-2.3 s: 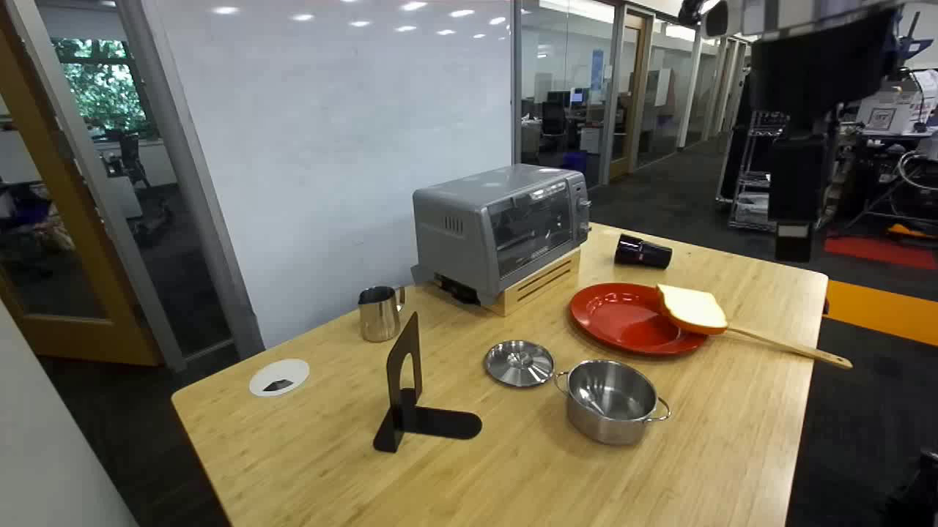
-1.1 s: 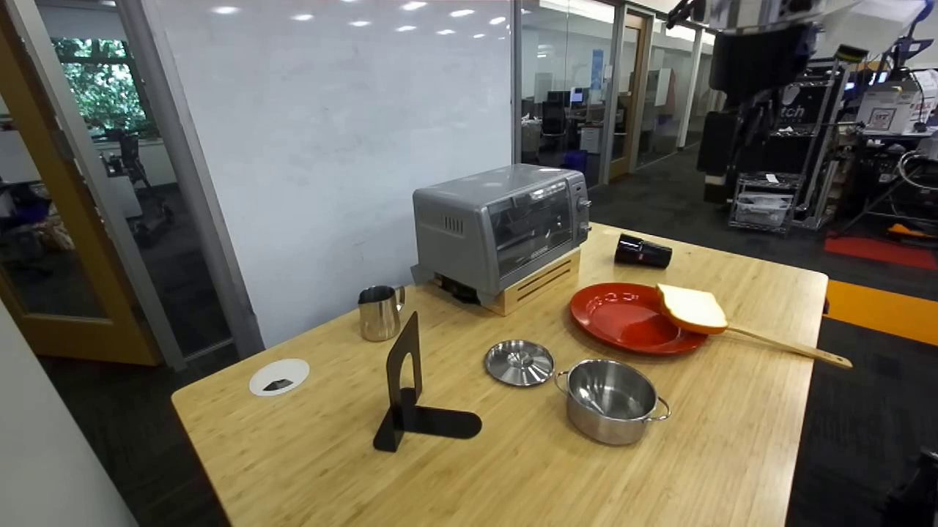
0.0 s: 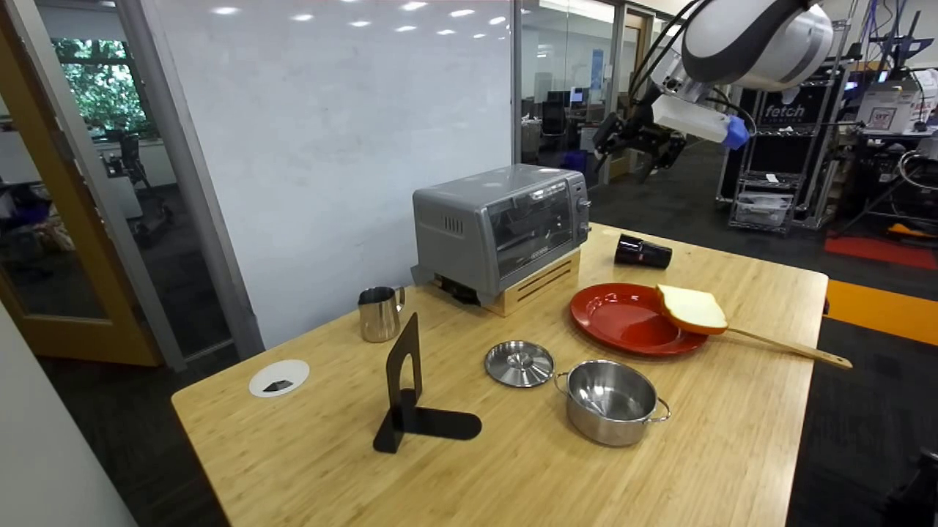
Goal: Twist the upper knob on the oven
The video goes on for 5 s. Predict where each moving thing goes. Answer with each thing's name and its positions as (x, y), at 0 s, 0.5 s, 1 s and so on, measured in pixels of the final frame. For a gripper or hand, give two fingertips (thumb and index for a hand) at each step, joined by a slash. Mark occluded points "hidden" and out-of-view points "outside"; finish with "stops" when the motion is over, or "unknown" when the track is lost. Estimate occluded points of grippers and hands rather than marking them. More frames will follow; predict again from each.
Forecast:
gripper: (635, 179)/(596, 170) (639, 181)/(601, 169) (640, 181)/(601, 168) (651, 177)/(619, 151) (677, 196)/(650, 168) (653, 212)/(628, 185) (641, 213)/(617, 186) stops

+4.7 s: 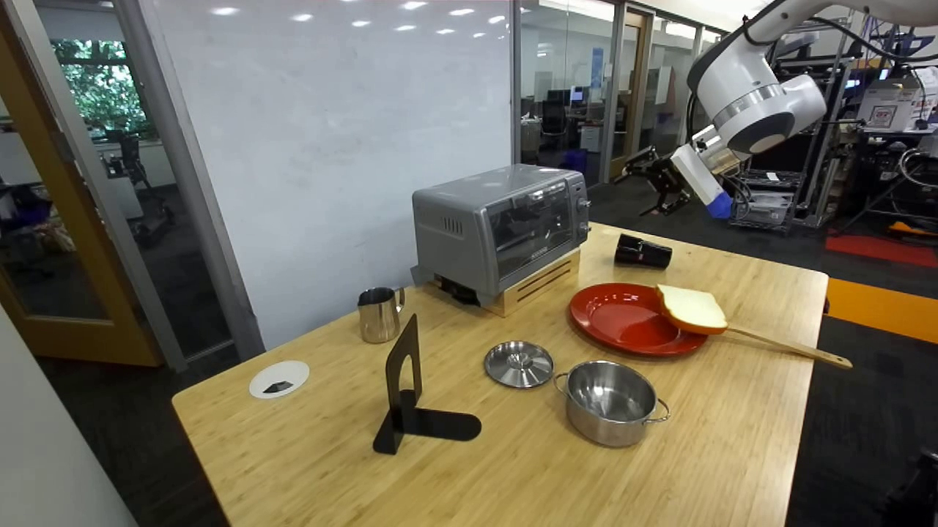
gripper: (641, 213)/(617, 186) (631, 202)/(609, 175) (614, 194)/(599, 164) (611, 200)/(602, 167) (605, 218)/(596, 184) (597, 224)/(590, 190) (595, 223)/(590, 188) (593, 223)/(589, 188) (587, 219)/(584, 194) (582, 211)/(582, 205) (582, 211)/(582, 206)

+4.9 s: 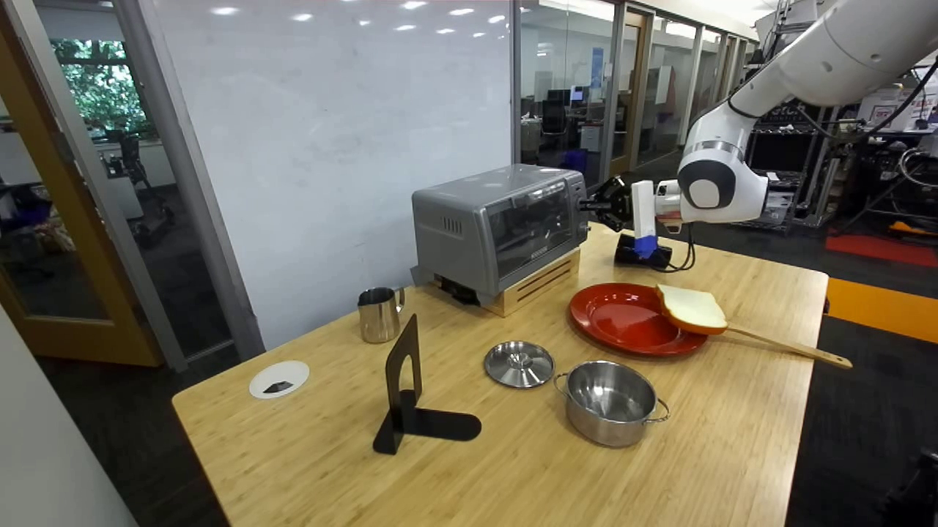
human hand on the left: outside outside outside outside outside outside outside outside (551, 97)/(554, 101) (572, 96)/(576, 100) (610, 97)/(614, 102)

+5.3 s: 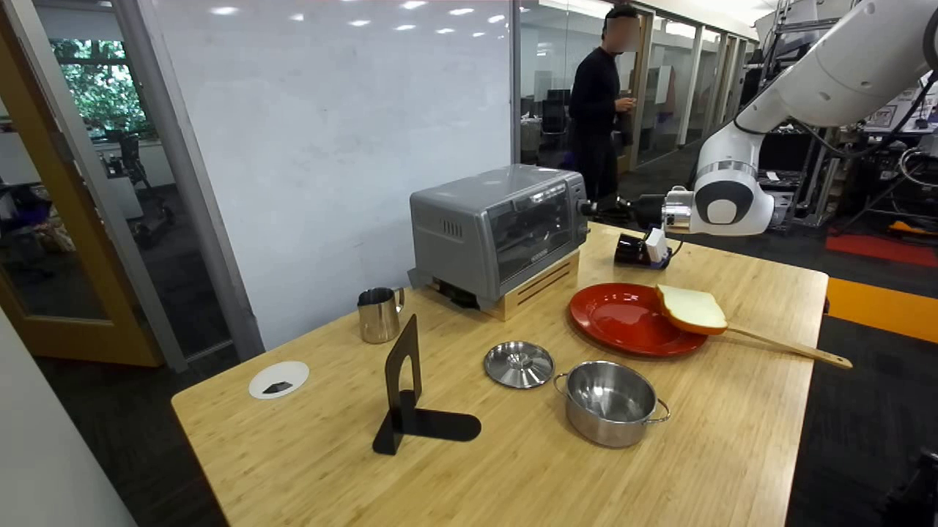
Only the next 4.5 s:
human hand on the left: (632, 100)/(635, 104) (649, 102)/(652, 107) (666, 105)/(669, 109) (680, 106)/(683, 111) (678, 104)/(681, 108) (675, 105)/(678, 111) (667, 116)/(668, 123) (664, 121)/(665, 128) (660, 130)/(660, 138) outside
gripper: (583, 214)/(583, 212) (583, 214)/(582, 213) (582, 214)/(578, 212) (594, 211)/(585, 215) (637, 201)/(617, 200) (673, 201)/(641, 193) (674, 217)/(638, 195) (668, 227)/(634, 192) (667, 227)/(644, 187) (664, 228)/(646, 188)

